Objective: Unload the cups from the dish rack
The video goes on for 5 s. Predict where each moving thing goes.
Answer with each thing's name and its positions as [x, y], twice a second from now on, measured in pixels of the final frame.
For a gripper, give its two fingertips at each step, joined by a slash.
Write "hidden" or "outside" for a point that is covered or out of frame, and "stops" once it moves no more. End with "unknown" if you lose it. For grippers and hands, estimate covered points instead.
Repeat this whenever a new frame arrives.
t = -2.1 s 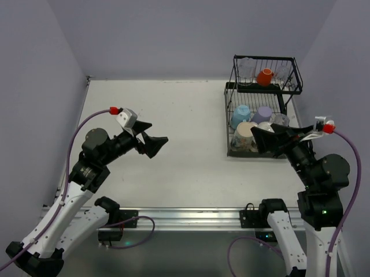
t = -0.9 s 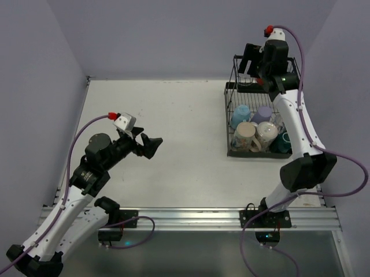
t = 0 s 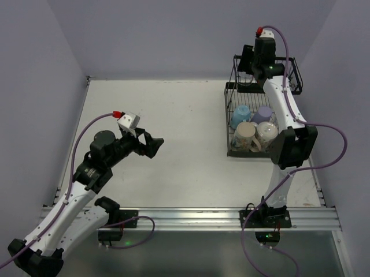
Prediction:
large clear glass: [247, 69] [250, 67] [226, 90] [207, 111] [209, 111] [208, 111] [195, 100] [166, 101] [119, 114] [115, 117] [114, 118]
robot's left gripper: [145, 130]/[163, 140] [150, 131]/[167, 140] [178, 120]/[184, 128] [199, 124]/[201, 131] [196, 118]/[201, 126] [198, 117]/[205, 124] [204, 116]/[205, 116] [152, 95]/[153, 95] [123, 115]/[124, 115] [118, 119]/[125, 118] [109, 101]/[129, 96]
robot's right gripper: [242, 66]/[255, 68] [246, 54]/[262, 57] [228, 85]/[238, 86] [212, 107]/[216, 108] [214, 107]/[218, 108] [213, 108]/[217, 109] [208, 108]/[210, 109] [211, 123]/[220, 123] [213, 136]/[227, 134] [213, 142]/[227, 139] [214, 141]/[230, 138]

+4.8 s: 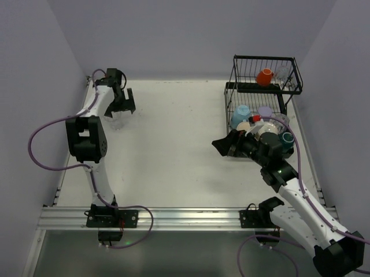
small orange cup: [265, 77] [265, 77] [265, 77] [265, 77] [265, 77] [265, 77] [265, 77] [264, 76] [260, 65] [239, 90] [221, 105]
robot's left gripper: [113, 117]/[131, 113] [116, 73]/[139, 70] [149, 119]/[165, 126] [160, 137]/[173, 153] [162, 140]/[176, 153] [160, 138]/[175, 151] [160, 138]/[175, 151] [159, 138]/[175, 151] [162, 137]/[177, 149] [192, 116]/[200, 124] [214, 107]/[218, 114]
robot's right gripper: [213, 142]/[228, 139] [218, 139]/[231, 137] [236, 108]/[240, 109] [257, 67]/[270, 71] [254, 63]/[276, 68] [257, 70]/[277, 73] [257, 74]/[275, 77] [259, 73]/[272, 75] [256, 59]/[270, 62] [238, 85]/[247, 88] [220, 103]/[225, 104]

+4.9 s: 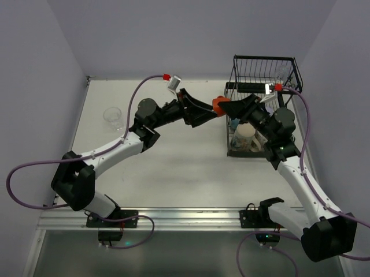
small orange cup: [221, 106] [218, 104] [212, 103] [195, 107] [168, 107] [153, 115] [142, 120] [138, 121] stops
robot's left gripper: [213, 107]/[217, 114] [218, 111]/[220, 114] [217, 108]/[218, 109] [200, 110]/[201, 111] [176, 111]/[176, 112] [155, 120]/[156, 120] [148, 120]/[148, 121] [139, 120]/[148, 122] [133, 95]/[154, 96] [161, 120]/[177, 132] [156, 132]/[171, 146]
robot's right gripper: [220, 102]/[226, 104] [217, 102]/[221, 104] [215, 103]/[219, 106] [214, 107]/[219, 110] [210, 109]/[215, 112] [211, 115]/[220, 116] [212, 119]/[224, 119] [212, 120]/[225, 120] [222, 109]/[235, 110] [269, 78]/[280, 83] [275, 64]/[294, 72]

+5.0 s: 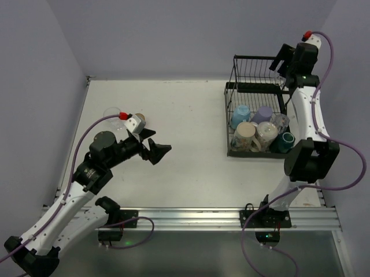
small clear glass: [282, 73] [282, 73] [282, 73] [282, 70] [268, 72] [232, 115] [220, 124] [200, 111] hidden [157, 118] [154, 122]
robot's left gripper: [156, 132]/[171, 146] [154, 132]/[170, 145] [153, 131]/[169, 144] [153, 131]/[169, 143] [163, 132]/[178, 143] [199, 130]/[206, 140] [221, 128]/[226, 137] [219, 125]/[220, 126] [169, 100]/[171, 100] [158, 117]/[160, 118] [155, 123]/[164, 125]
robot's right gripper: [275, 64]/[294, 72] [275, 65]/[292, 70] [278, 67]/[289, 70] [279, 61]/[289, 64] [275, 58]/[283, 63] [234, 110]/[239, 111] [227, 118]/[229, 118] [219, 121]/[223, 121] [219, 127]/[228, 128] [219, 129]/[231, 129] [220, 129]/[232, 130]

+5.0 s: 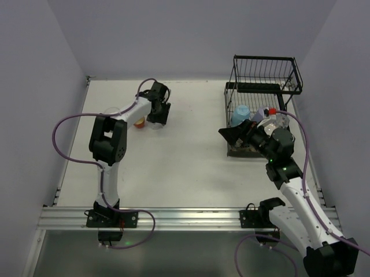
tall beige patterned mug: [244, 137] [244, 137] [244, 137] [244, 137] [244, 137] [244, 137] [244, 136] [237, 132] [226, 127] [214, 124] [207, 123]
robot's left gripper: [155, 123]/[164, 125] [157, 105]/[176, 109] [166, 111]/[183, 122] [161, 125]/[177, 137] [161, 126]/[177, 137] [160, 125]/[176, 137] [160, 125]/[176, 137] [167, 127]/[181, 138] [192, 129]/[200, 139] [202, 130]/[209, 138] [209, 129]/[210, 132]
robot's right gripper: [220, 129]/[232, 130] [237, 120]/[256, 122] [240, 125]/[261, 128] [238, 128]/[259, 129] [234, 129]/[255, 129] [233, 132]/[254, 131] [236, 132]/[253, 131] [239, 119]/[257, 120] [229, 120]/[244, 122] [222, 118]/[231, 120] [217, 118]/[219, 120]

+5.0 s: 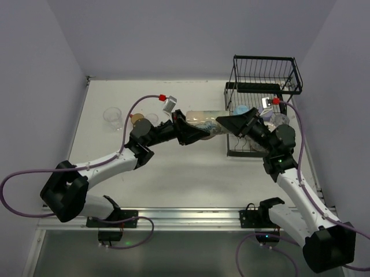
tall beige patterned mug: [207, 123] [199, 126] [189, 123] [179, 117] [174, 113] stops
robot's left gripper: [209, 129]/[210, 132] [205, 130]/[206, 132] [195, 114]/[197, 115] [188, 118]/[191, 119] [180, 116]/[183, 117] [175, 109]/[189, 114] [172, 94]/[193, 101] [159, 122]/[177, 134] [168, 136]/[184, 151] [168, 138]/[184, 154] [169, 138]/[185, 154]
robot's right gripper: [217, 118]/[219, 120] [216, 119]/[219, 123] [220, 117]/[228, 121] [230, 121]/[244, 123] [231, 127]/[247, 129] [239, 127]/[258, 131] [252, 125]/[273, 131] [257, 127]/[279, 130] [256, 131]/[277, 131] [253, 131]/[273, 130] [251, 129]/[271, 129]

